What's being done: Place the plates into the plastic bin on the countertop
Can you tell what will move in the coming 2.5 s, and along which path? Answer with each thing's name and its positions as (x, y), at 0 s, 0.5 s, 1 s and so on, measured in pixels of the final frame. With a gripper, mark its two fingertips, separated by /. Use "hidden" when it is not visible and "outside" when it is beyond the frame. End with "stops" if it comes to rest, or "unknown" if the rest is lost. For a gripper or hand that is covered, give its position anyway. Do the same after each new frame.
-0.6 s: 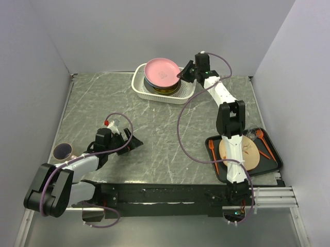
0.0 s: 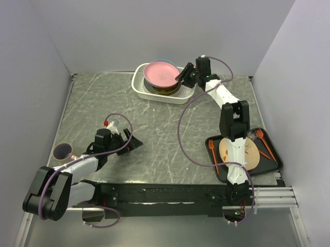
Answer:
robot's left gripper: (131, 148)/(142, 143) (131, 148)/(142, 143) (130, 147)/(141, 142) (129, 142)/(141, 137) (127, 136)/(139, 132) (125, 136)/(138, 131)
robot's right gripper: (176, 79)/(182, 83) (177, 73)/(184, 79) (181, 78)/(190, 85) (186, 97)/(197, 104) (194, 114)/(208, 120) (199, 130)/(213, 134)

